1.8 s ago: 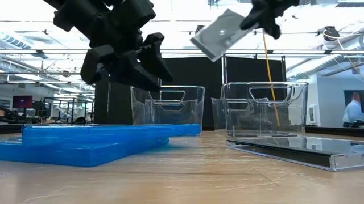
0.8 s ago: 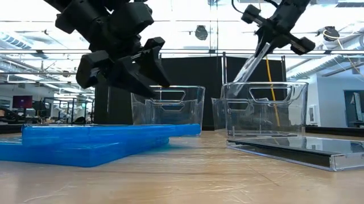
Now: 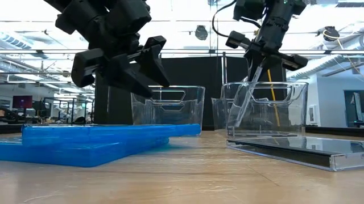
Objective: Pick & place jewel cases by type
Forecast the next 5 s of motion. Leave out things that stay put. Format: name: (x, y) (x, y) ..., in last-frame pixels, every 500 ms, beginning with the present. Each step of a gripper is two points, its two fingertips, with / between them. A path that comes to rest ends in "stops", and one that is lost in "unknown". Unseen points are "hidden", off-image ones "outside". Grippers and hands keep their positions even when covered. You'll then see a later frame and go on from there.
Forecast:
clear jewel case: (246, 97) (242, 101) (233, 108) (239, 112) (239, 112) (246, 131) stops
clear plastic bin: (262, 111) (262, 111) (246, 110) stops
left gripper: (151, 97)/(168, 86) (150, 97)/(167, 87) (150, 97)/(167, 87) (149, 97)/(167, 87) (148, 99)/(166, 88) (152, 94)/(168, 85) (153, 79)/(164, 73) (154, 64)/(160, 61) (150, 53)/(153, 52) (129, 57)/(132, 55) (108, 62)/(110, 59)
right gripper: (249, 81)/(255, 82) (243, 82)/(250, 84) (243, 90)/(249, 95) (254, 93)/(262, 101) (257, 83)/(271, 94) (260, 73)/(274, 80) (252, 58)/(262, 63) (244, 43)/(250, 46) (238, 31)/(241, 32) outside outside

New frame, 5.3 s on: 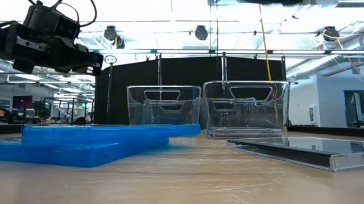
left gripper: (96, 65)/(98, 61) (91, 69)/(93, 66) (86, 74)/(89, 71) (77, 81)/(80, 79) (75, 82)/(78, 80) (70, 88)/(74, 86) (61, 99)/(65, 97) (67, 109)/(71, 108) (79, 126)/(84, 125) stops
right gripper: outside outside (163, 71)/(168, 78) (172, 59)/(176, 66) (185, 51)/(188, 58) (184, 72)/(197, 86) (183, 83)/(215, 111) (185, 87)/(215, 111) (189, 91)/(218, 113) (186, 103)/(215, 130) (175, 107)/(200, 135)

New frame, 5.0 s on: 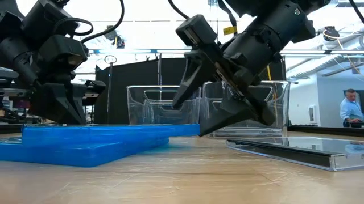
blue disc case: (108, 133) (105, 133) (102, 132) (96, 131) (82, 130) (79, 132) (78, 133) (78, 134) (77, 134) (78, 127) (79, 118)
jewel case with black tray: (310, 151) (307, 151) (304, 151) (301, 151) (299, 152) (299, 152) (296, 152) (293, 153) (293, 153) (288, 154) (282, 154)
left gripper: (80, 126)/(85, 125) (83, 126)/(88, 124) (85, 125)/(90, 124) (87, 125)/(92, 123) (81, 123)/(87, 121) (56, 120)/(62, 119) (43, 123)/(49, 122) (30, 126)/(37, 125) (27, 123)/(34, 122) (30, 125)/(36, 124) (32, 128)/(39, 127)
right gripper: (175, 107)/(200, 135) (169, 106)/(195, 136) (164, 104)/(189, 138) (158, 101)/(183, 137) (153, 96)/(175, 130) (158, 102)/(178, 133) (160, 105)/(181, 135) (163, 107)/(184, 137) (164, 107)/(185, 138) (156, 100)/(176, 133) (149, 92)/(165, 124)

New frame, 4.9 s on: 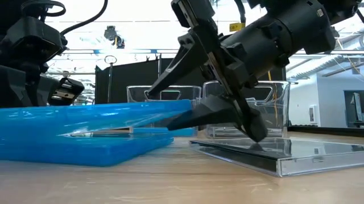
blue disc case: (80, 119) (77, 113) (83, 97) (85, 37) (165, 10) (175, 46) (169, 77) (165, 97) (161, 104) (161, 116) (162, 126)
left gripper: (32, 128)/(39, 126) (32, 129)/(39, 127) (45, 111)/(52, 109) (65, 86)/(69, 84) (76, 82)/(80, 80) (80, 82)/(84, 80) (82, 90)/(86, 87) (82, 95)/(87, 92) (80, 95)/(85, 92) (80, 95)/(84, 92) (88, 90)/(92, 87)
right gripper: (149, 93)/(168, 127) (148, 87)/(156, 110) (148, 53)/(155, 69) (164, 0)/(170, 3) outside (199, 29)/(204, 33) (189, 55)/(194, 59) (183, 74)/(189, 78) (183, 81)/(190, 85) (184, 85)/(197, 90) (197, 69)/(210, 74)

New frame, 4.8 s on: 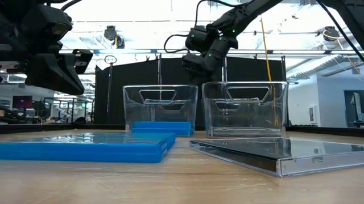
jewel case with black tray: (282, 154) (282, 154) (282, 154) (282, 154) (282, 154) (283, 155) (287, 156) (289, 156) (287, 156) (280, 154) (276, 153)
left gripper: (80, 95)/(84, 92) (97, 85)/(101, 82) (116, 80)/(121, 75) (147, 109)/(160, 97) (179, 138)/(198, 118) (192, 149)/(214, 124) (197, 152)/(220, 123) (199, 153)/(222, 120) (197, 152)/(220, 117) (194, 150)/(216, 114) (192, 148)/(214, 112)
right gripper: (184, 86)/(201, 92) (211, 50)/(221, 54) (237, 25)/(241, 26) (265, 61)/(269, 63) (293, 97)/(296, 101) (293, 127)/(296, 129) (288, 139)/(292, 141) stops

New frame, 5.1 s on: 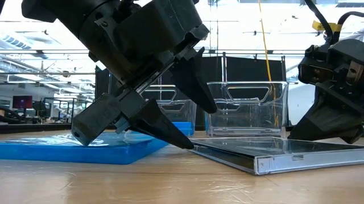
left gripper: (192, 147)/(214, 112) (191, 146)/(213, 110) (194, 146)/(215, 111) (195, 145)/(214, 111) (197, 142)/(216, 110) (204, 136)/(226, 107) (219, 148)/(239, 112) (243, 162)/(251, 119) (255, 167)/(255, 123) (245, 166)/(249, 121) (234, 160)/(243, 115)
right gripper: (287, 139)/(291, 141) (287, 139)/(291, 141) (292, 135)/(296, 138) (295, 134)/(299, 137) (288, 130)/(292, 133) (276, 128)/(279, 131) (275, 131)/(278, 134) (274, 133)/(278, 135) (266, 135)/(270, 137) (256, 135)/(260, 137) (256, 135)/(260, 137)

